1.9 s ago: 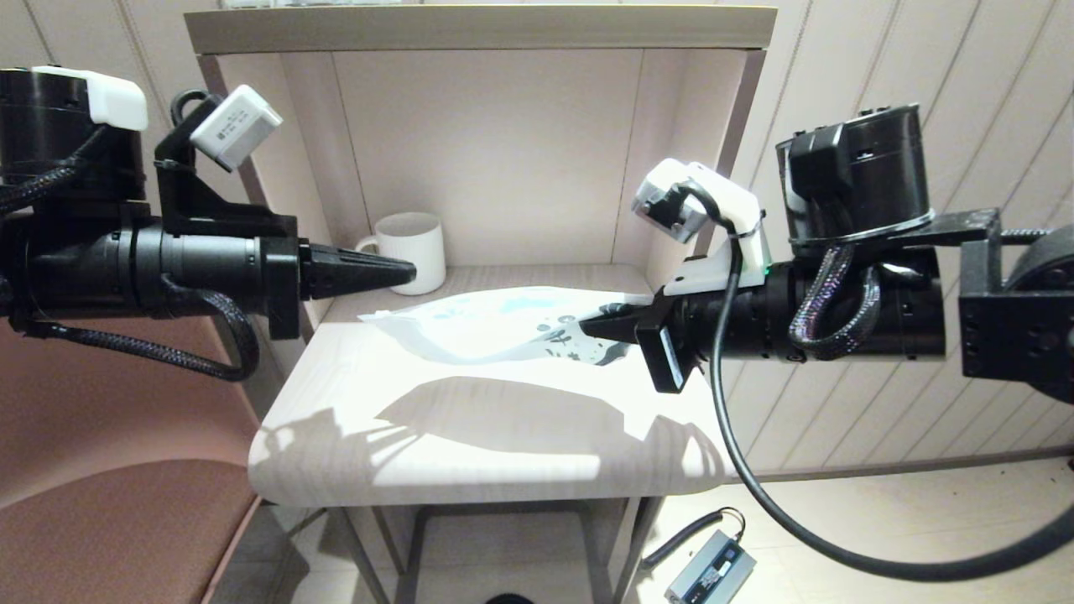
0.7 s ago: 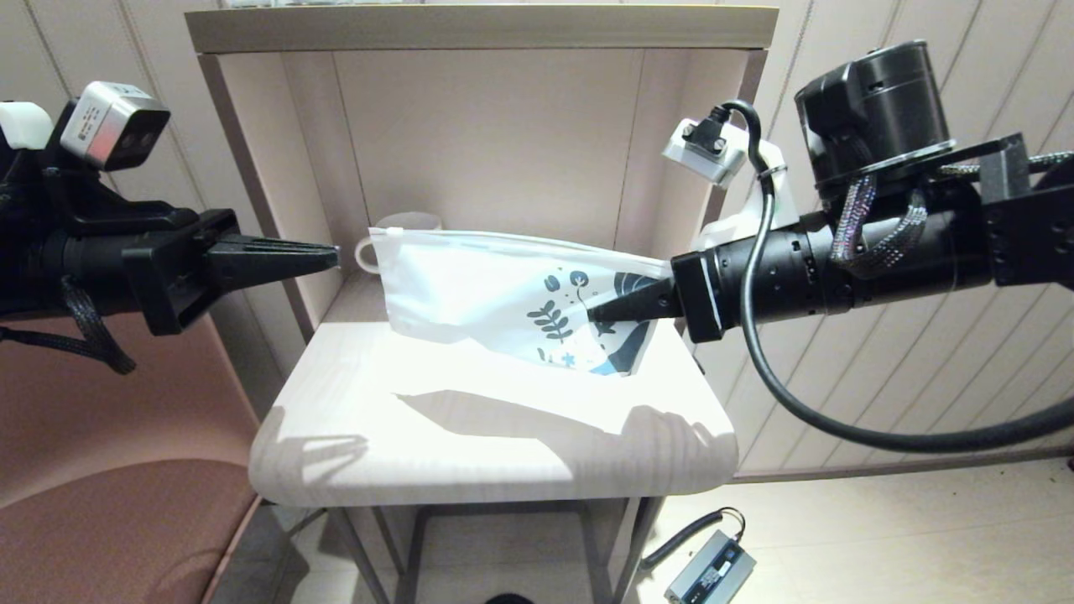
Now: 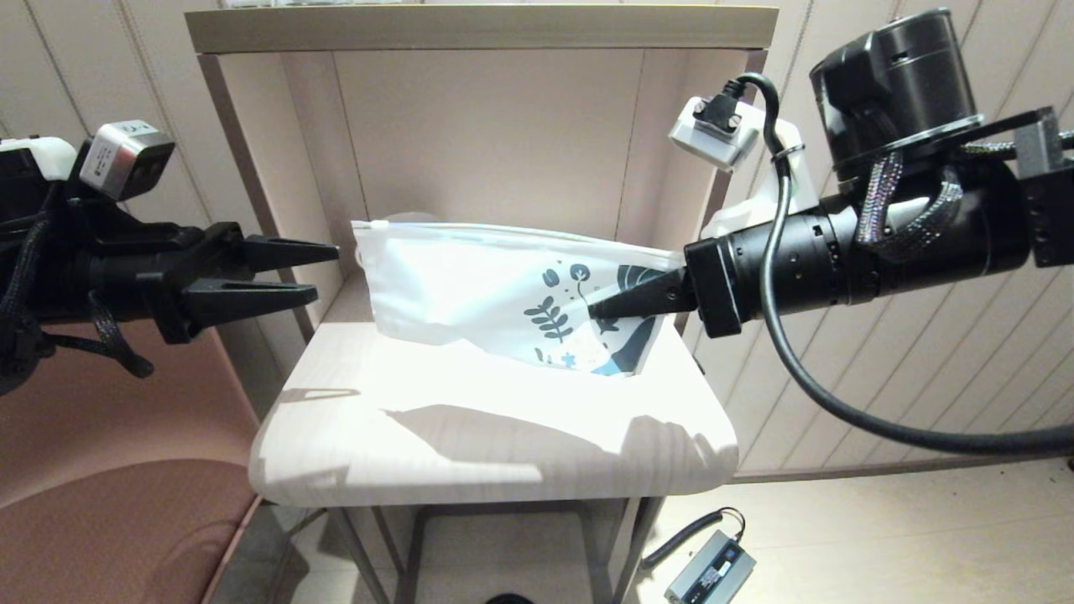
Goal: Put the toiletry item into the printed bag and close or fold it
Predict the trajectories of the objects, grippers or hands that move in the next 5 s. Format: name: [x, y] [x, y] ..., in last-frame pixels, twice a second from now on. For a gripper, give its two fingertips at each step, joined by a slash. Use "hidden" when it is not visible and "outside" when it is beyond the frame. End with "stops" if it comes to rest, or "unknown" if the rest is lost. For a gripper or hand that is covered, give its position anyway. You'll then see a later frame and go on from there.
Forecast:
white printed zip bag: [515, 297] [488, 311] [456, 322] [453, 315] [452, 311] stops
robot's left gripper: [336, 251]/[312, 287] [352, 260]/[320, 310] [382, 257]/[344, 319] [385, 244]/[336, 318] [383, 242]/[331, 316] [390, 249]/[343, 317] [385, 231]/[342, 287] [317, 172]/[274, 197] [268, 113]/[208, 122] [194, 115]/[126, 104] outside
robot's right gripper: [593, 312]/[594, 311] [576, 323]/[577, 322] [550, 332]/[552, 331] [543, 327]/[545, 326] [543, 322]/[545, 321] [545, 323]/[546, 321] [546, 318]/[548, 317] [546, 312]/[548, 311] [545, 315]/[547, 314] [547, 319]/[549, 318] [547, 326]/[549, 324]

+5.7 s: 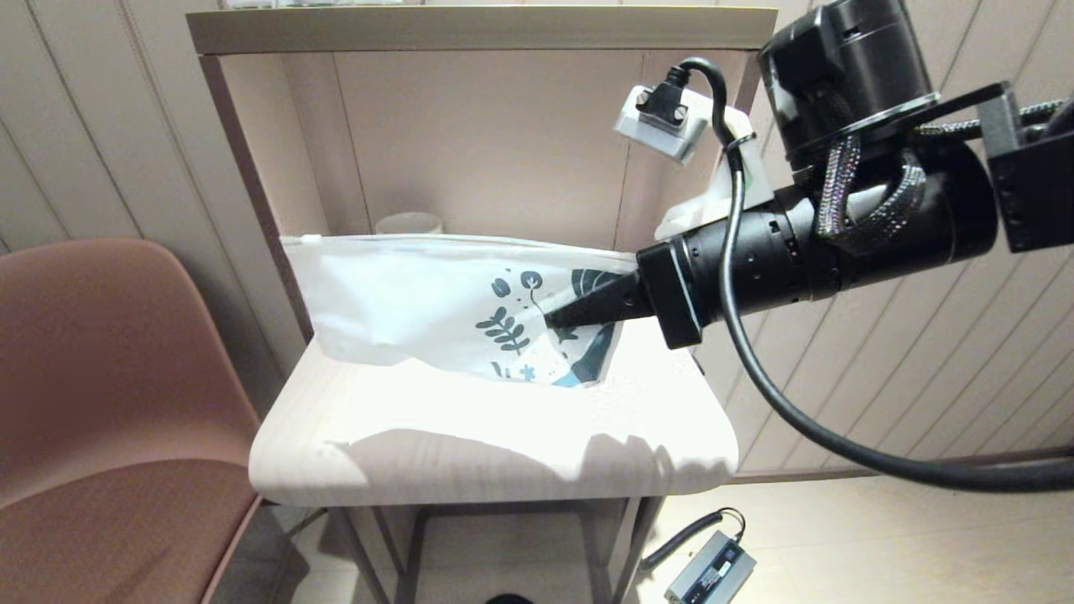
white printed zip bag: [460, 309] [471, 324] [470, 328] [466, 328] [462, 326] [459, 325] [458, 325] [459, 324] [460, 327] [461, 331] [463, 335]
robot's left gripper: outside [28, 124]/[154, 166] [195, 190]/[225, 269] [278, 238]/[279, 312] [340, 280]/[330, 371] [371, 283]/[361, 373] [382, 296]/[372, 384] [384, 302]/[373, 372] [383, 331]/[383, 334] [383, 342]/[383, 344] [383, 345]/[383, 347]
robot's right gripper: [547, 322]/[549, 321] [562, 337]/[564, 335] [562, 340]/[563, 338] [557, 338]/[559, 336] [555, 334]/[557, 332] [552, 336]/[554, 334] [553, 333]/[554, 332] stops

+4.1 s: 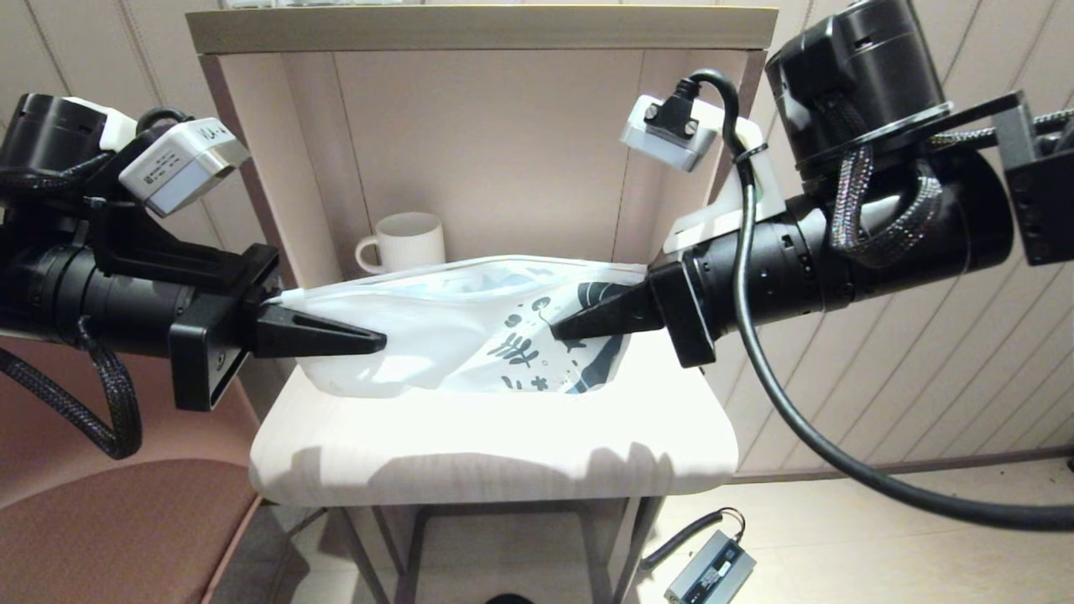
white printed zip bag: [460, 329] [462, 332] [463, 336] [462, 340] [467, 350] [484, 370] [501, 390] [516, 408] [521, 415] stops
robot's left gripper: [384, 336]/[383, 338] [382, 343]/[382, 346] [384, 345]/[383, 347] [383, 345]/[383, 347] [385, 361]/[385, 363] [418, 389]/[418, 392] [428, 388]/[427, 391] [441, 410]/[440, 413] [442, 416]/[441, 419] stops
robot's right gripper: [554, 333]/[556, 331] [559, 334]/[561, 332] [560, 335]/[562, 333] [559, 349]/[569, 337] [561, 334]/[593, 290] [543, 282]/[577, 246] [490, 303]/[493, 299] [427, 348]/[430, 344] [392, 357]/[395, 354] [385, 367]/[416, 329] [323, 436]/[398, 339]

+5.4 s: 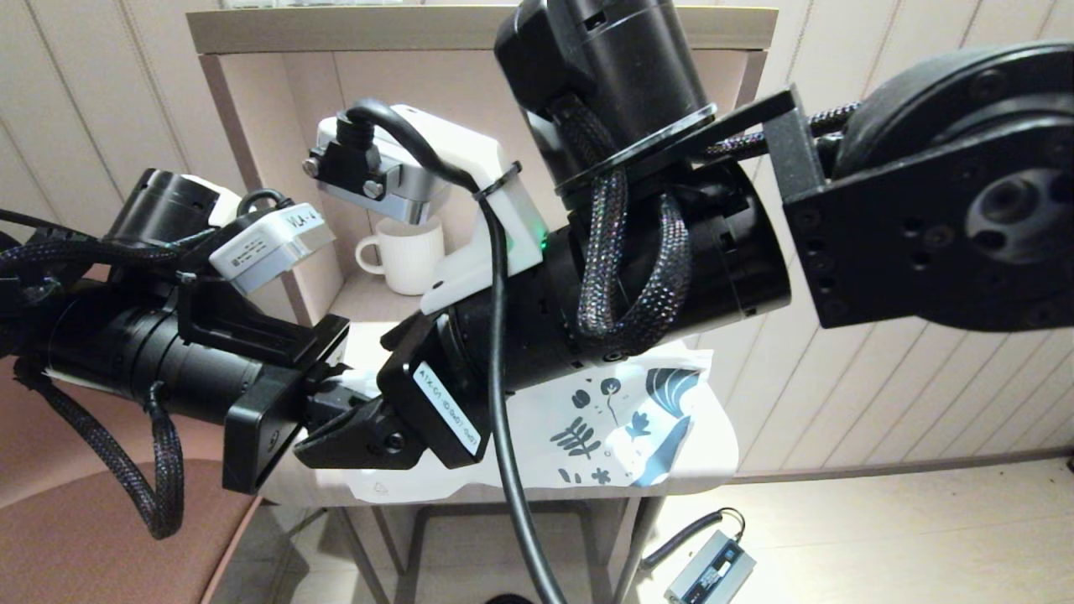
white printed zip bag: [519, 423] [522, 426] [522, 428] [521, 426] [525, 428] [527, 433] [526, 433] [524, 433] [525, 436] [527, 442] [528, 444]
robot's right gripper: [283, 462]/[379, 345] [284, 450]/[388, 329] [284, 457]/[391, 331] [307, 430]/[377, 347] [343, 390]/[350, 383] [359, 390]/[365, 383] [421, 372]/[426, 365] [523, 361]/[526, 355] [614, 356]/[617, 351] [661, 350]/[663, 345] [679, 357]/[681, 352]

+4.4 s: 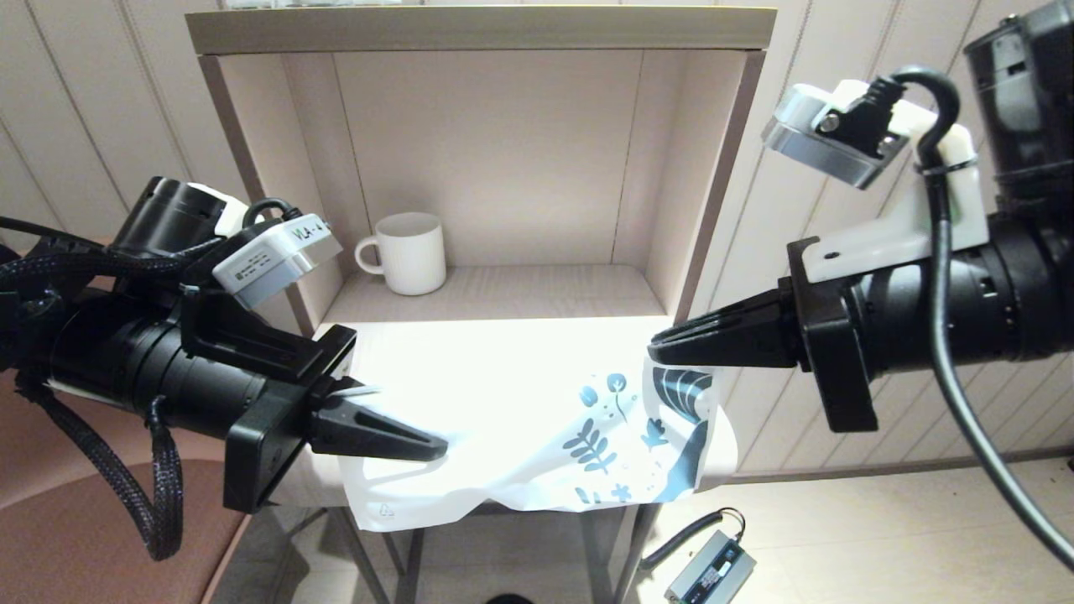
white printed zip bag: [527, 441] [528, 444] [529, 446] [527, 450] [525, 454] [524, 458] [528, 394] [531, 332] [529, 332] [519, 350] [507, 349]
robot's left gripper: [444, 443]/[444, 446] [445, 444]/[444, 447] [445, 447]/[444, 450] [445, 449]/[444, 452] [445, 450]/[444, 453] [445, 461]/[444, 464] [463, 370]/[463, 371] [482, 329]/[482, 330] [487, 316]/[488, 320] [469, 289]/[475, 301] [400, 223]/[406, 227]
robot's right gripper: [656, 350]/[658, 345] [677, 353]/[679, 348] [686, 358]/[688, 354] [682, 361]/[684, 356] [676, 368]/[679, 360] [662, 371]/[683, 317] [747, 332]/[772, 271] [804, 362]/[815, 326] [809, 367]/[809, 364] [806, 384]/[807, 381] [798, 386]/[799, 384]

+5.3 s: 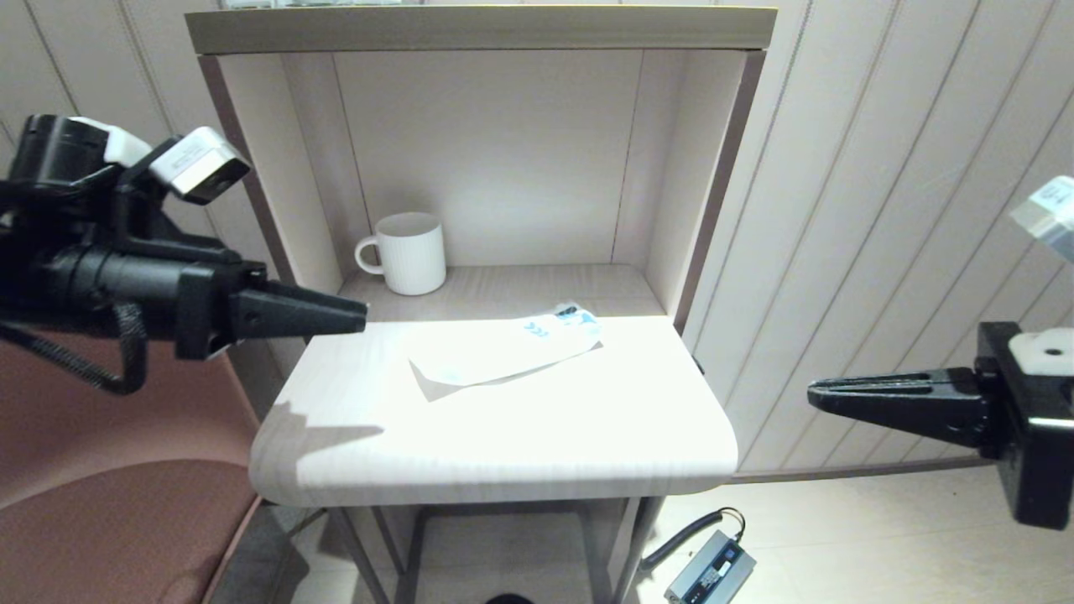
robot's left gripper: [363, 309]/[360, 320] [137, 432]/[138, 434] outside outside outside outside outside outside outside stops
robot's right gripper: [811, 396]/[812, 393] [973, 463]/[976, 462] outside outside outside stops

